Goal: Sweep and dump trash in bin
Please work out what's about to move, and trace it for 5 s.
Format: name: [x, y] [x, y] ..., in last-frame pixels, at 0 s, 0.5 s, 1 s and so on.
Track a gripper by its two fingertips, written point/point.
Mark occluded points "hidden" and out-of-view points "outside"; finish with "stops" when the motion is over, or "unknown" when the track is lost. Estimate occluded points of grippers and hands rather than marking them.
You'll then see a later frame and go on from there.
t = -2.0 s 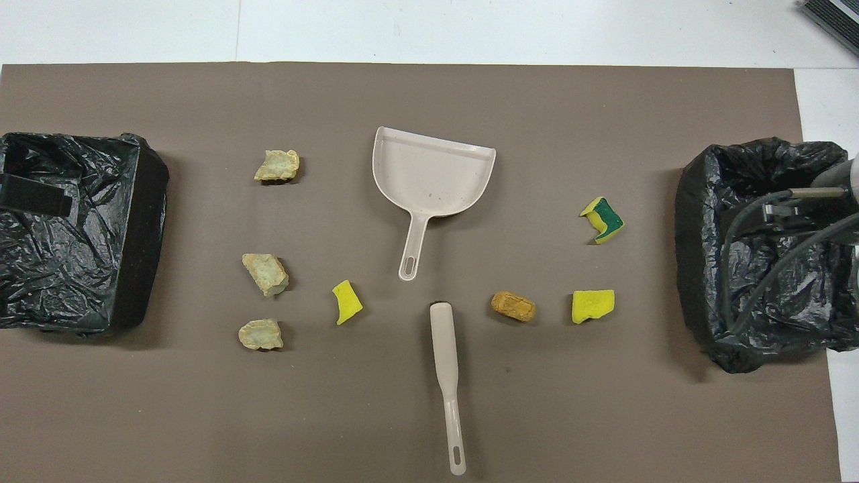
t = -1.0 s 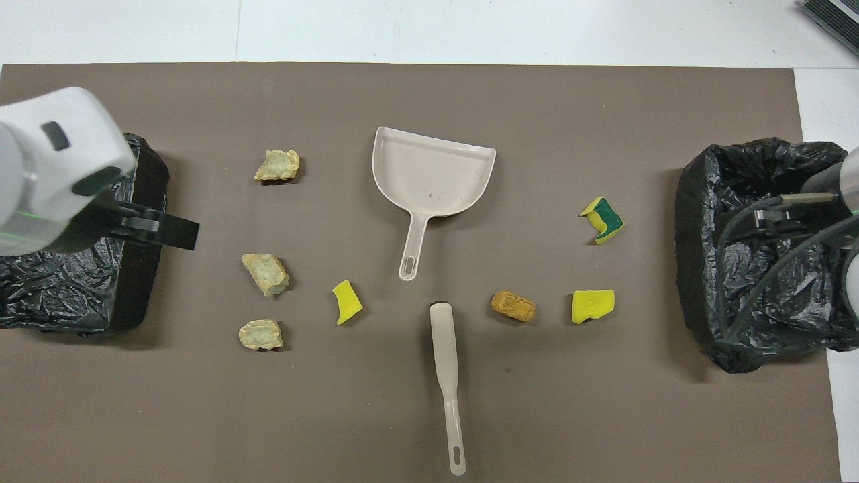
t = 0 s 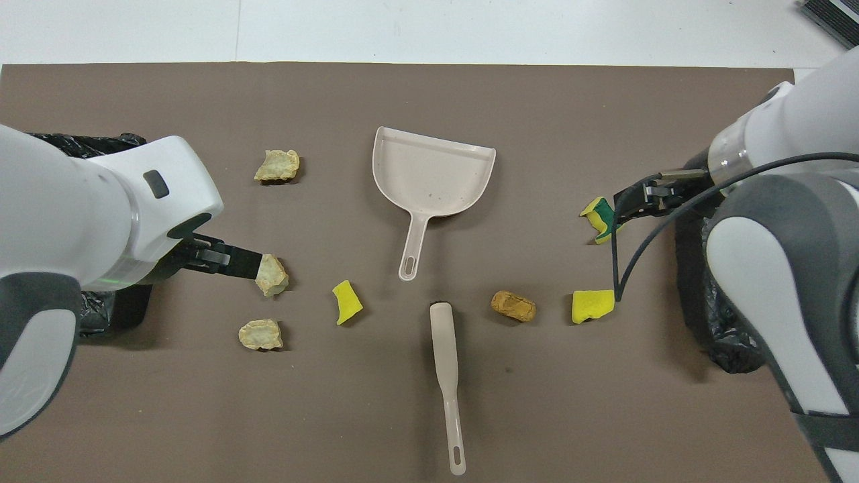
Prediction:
beige dustpan: [431, 184] [431, 184] [431, 184] [431, 184] [431, 184] [433, 185] [456, 170] [477, 151] [484, 151] [462, 201] [434, 253]
beige hand brush: [448, 385] [448, 385] [448, 385] [448, 385] [448, 385] [445, 384] [422, 371] [365, 362] [278, 367] [235, 365] [242, 366]
robot's left gripper: [244, 263]/[169, 245] [344, 312]/[276, 298] [412, 388]/[353, 373] [471, 416]/[418, 405] [468, 427]/[424, 419] [451, 414]/[431, 411] [433, 390]/[418, 388] [365, 381]/[349, 380] [276, 390]/[259, 393] [231, 390]/[215, 397] [251, 389]/[236, 396]
robot's right gripper: [676, 214]/[615, 216] [565, 215]/[509, 214] [499, 240]/[446, 233] [449, 240]/[402, 231] [434, 243]/[405, 238] [433, 244]/[410, 240] [448, 239]/[432, 237] [525, 193]/[506, 194] [537, 201]/[521, 210] [530, 253]/[523, 269] [500, 263]/[497, 280]

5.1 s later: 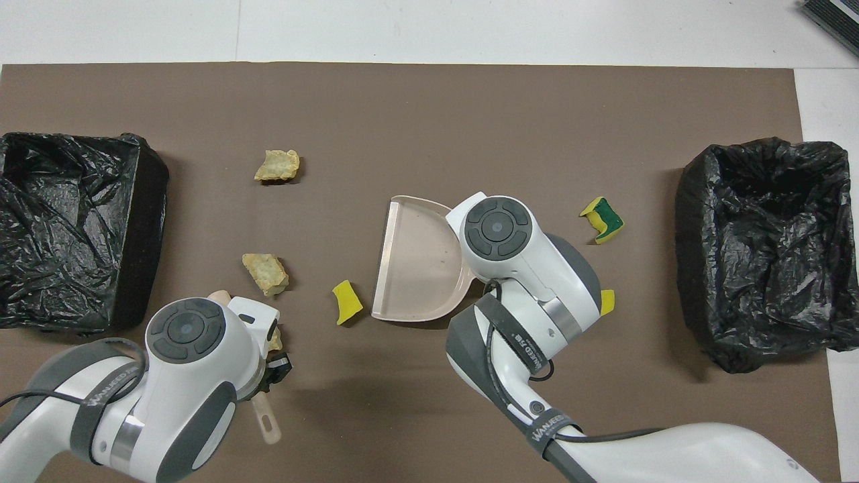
beige dustpan: [429, 262] [428, 263] [428, 263] [428, 263] [428, 263] [428, 263] [428, 263] [428, 263] [428, 263] [433, 269] [440, 278]
beige hand brush: [244, 366] [290, 347] [333, 330] [377, 318] [404, 307] [349, 299] [256, 288] [335, 312] [360, 310] [267, 236] [222, 209]
pale bread piece: [266, 272] [278, 259] [293, 247] [295, 250] [294, 248] [294, 248] [308, 249] [376, 252] [416, 252] [418, 259] [422, 269]
pale bread piece: [260, 334] [304, 321] [350, 303] [392, 285] [418, 266] [415, 267] [415, 267] [422, 268] [440, 270] [442, 277] [447, 287]
yellow sponge wedge with green backing: [346, 302] [351, 300] [375, 294] [418, 289] [440, 290] [440, 290] [440, 290] [442, 292] [448, 297] [451, 302] [454, 310]
robot's left gripper: [258, 386]/[244, 393] [303, 359]/[290, 366] [360, 342]/[347, 347] [418, 331]/[404, 334] [358, 309]/[343, 311] [241, 283]/[226, 284] [269, 314]/[254, 313] [367, 354]/[354, 351] [344, 320]/[329, 318] [231, 237]/[216, 236] [215, 230]/[201, 227]

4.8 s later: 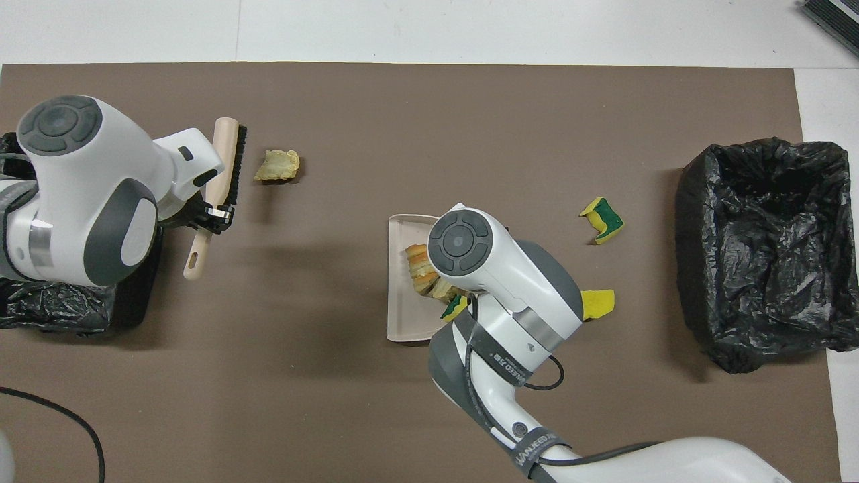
beige dustpan: [439, 276] [441, 281] [442, 283] [447, 279] [444, 274] [440, 261] [464, 234] [531, 211] [655, 196] [796, 220] [842, 234]
beige hand brush: [211, 199] [239, 224] [293, 267] [360, 315] [357, 298] [317, 282] [303, 300] [367, 358] [416, 416] stops
pale bread piece: [278, 165] [298, 182] [348, 221] [413, 258] [412, 253] [409, 238] [429, 209] [491, 186] [609, 171] [742, 194] [778, 209]
pale bread piece: [421, 267] [424, 273] [425, 276] [442, 274] [442, 265] [439, 250] [463, 222] [526, 200] [644, 186] [781, 206] [829, 218]
pale bread piece: [446, 286] [448, 289] [450, 291] [457, 291] [456, 287] [454, 274] [481, 248] [545, 229] [662, 219] [801, 242] [845, 254]
yellow sponge wedge with green backing: [454, 309] [455, 312] [456, 314] [459, 314] [455, 310] [452, 299] [478, 277] [548, 258] [670, 248] [812, 271] [850, 286]
robot's left gripper: [206, 223]/[192, 221] [224, 242]/[211, 238] [292, 299]/[281, 293] [360, 344]/[347, 338] [363, 324]/[348, 323] [304, 299]/[289, 302] [323, 339]/[309, 341] [418, 427]/[403, 429] [426, 452]/[411, 454] [424, 449]/[410, 451] [424, 385]/[377, 387]
robot's right gripper: [507, 268]/[507, 285] [510, 273]/[510, 290] [510, 274]/[510, 291] [518, 273]/[517, 290] [515, 271]/[513, 288] [511, 257]/[508, 274] [562, 226]/[560, 244] [674, 198]/[673, 217] [793, 194]/[794, 214] outside outside

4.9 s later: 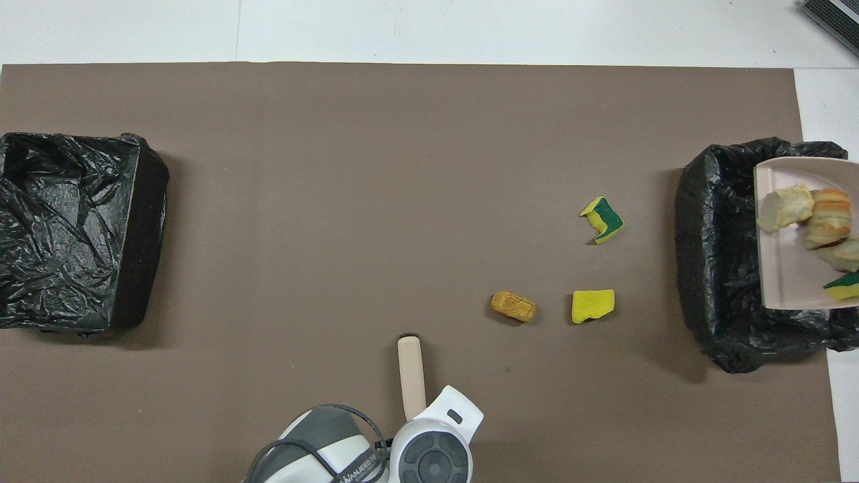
beige dustpan: [840, 233] [848, 236] [853, 239] [850, 243] [848, 247] [807, 247] [691, 226] [579, 202] [523, 189] [463, 182] [427, 179]
pale bread piece: [785, 207] [759, 217] [740, 224] [740, 224] [740, 224] hidden [740, 224] stops
pale bread piece: [828, 217] [832, 219] [827, 218] [798, 211] [774, 205] hidden hidden [774, 205] stops
pale bread piece: [846, 254] [844, 255] [831, 263] [783, 289] [746, 310] [746, 310] hidden [746, 310] stops
yellow sponge wedge with green backing: [851, 286] [847, 288] [835, 290] [799, 291] [772, 291] hidden hidden [772, 291] stops
robot's left gripper: [429, 416]/[394, 419] [368, 292]/[308, 289] [170, 222]/[88, 215] [66, 229]/outside [50, 238]/outside [42, 238]/outside stops
robot's right gripper: outside outside outside outside outside outside [756, 246]/[749, 266] [633, 264]/[616, 274] [531, 258]/[513, 258] [438, 252]/[421, 249] [423, 239]/[400, 235]

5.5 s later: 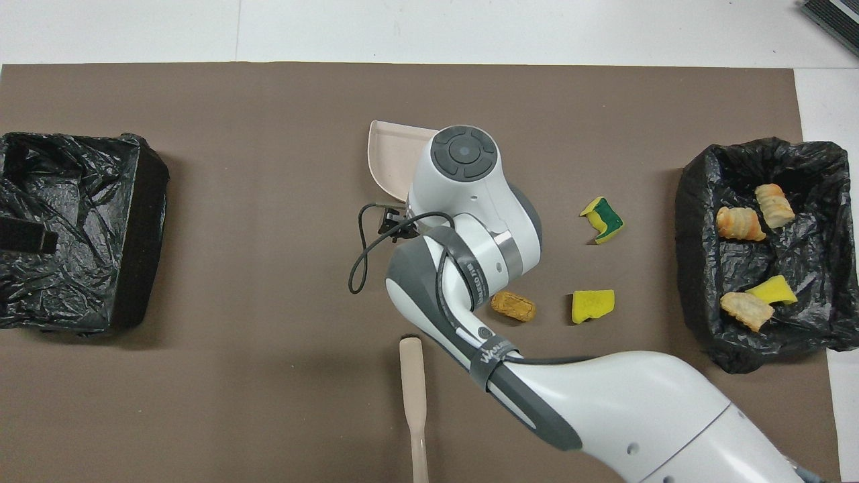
beige dustpan: [427, 176] [427, 176] [427, 176] [427, 176] [427, 176] [427, 176] [427, 176] [428, 174] [416, 157] [403, 147] [393, 173]
beige hand brush: [416, 420] hidden [416, 420] [416, 420] [416, 420] [416, 420] [416, 420] [416, 420] [416, 420] [420, 421] [448, 385]
robot's left gripper: [39, 241]/outside [40, 235]/outside [100, 194]/[15, 181] [293, 171]/[226, 154] [418, 204]/[365, 195] [440, 222]/[390, 213] [441, 227]/[393, 218] [422, 229]/[401, 225] [406, 216]/[390, 211] [353, 207]/[341, 195] [323, 207]/[315, 192]
robot's right gripper: [445, 244]/[396, 235] [438, 320]/[386, 317] [442, 414]/[390, 412] [440, 454]/[399, 454] [434, 458]/[400, 456] [434, 461]/[409, 459] [438, 463]/[412, 461] [437, 465]/[412, 464] [439, 464]/[414, 466] [433, 465]/[419, 466] [441, 436]/[426, 435]

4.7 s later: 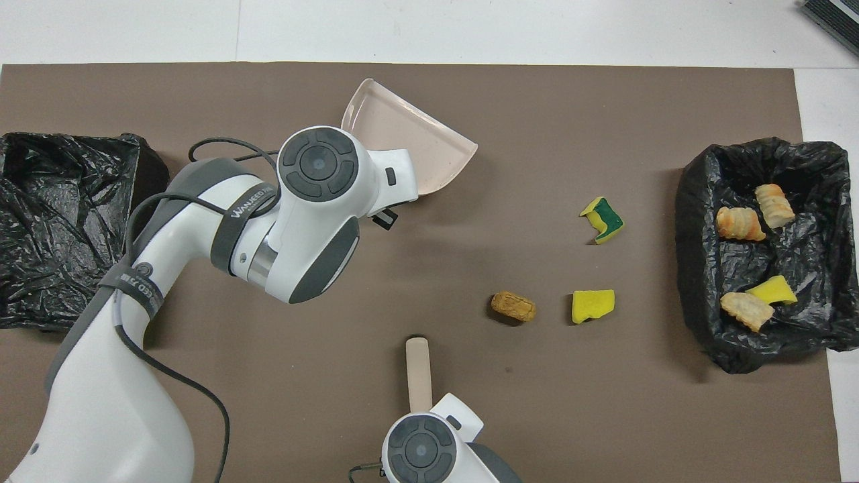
beige dustpan: [400, 146] [389, 184] [396, 215] [392, 227] [391, 243] [391, 247] [387, 252] stops
beige hand brush: [421, 421] [460, 369] [556, 322] [580, 328] [607, 374] [584, 368] [492, 346] [459, 320] [442, 302] hidden hidden
golden-brown nugget: [513, 306] [513, 306] [513, 306] [513, 306] [513, 306] [513, 306] [461, 304] [403, 275] [362, 254] stops
yellow sponge chunk: [592, 305] [592, 305] hidden [592, 305] [589, 305] [567, 303] [486, 297] [439, 273] [409, 255] stops
robot's left gripper: [342, 207]/[330, 193] [325, 214]/[319, 198] [328, 237]/[324, 221] [321, 255]/[318, 239] [321, 264]/[318, 248] [319, 269]/[316, 253] stops
robot's right gripper: [432, 463]/[417, 464] [459, 417]/[443, 414] [558, 363]/[542, 359] [616, 389]/[600, 385] [619, 418]/[604, 415] [544, 405]/[530, 400] [488, 389]/[475, 384] [417, 358]/[403, 354] [477, 326]/[463, 321] [597, 292]/[581, 291] [645, 295]/[630, 295]

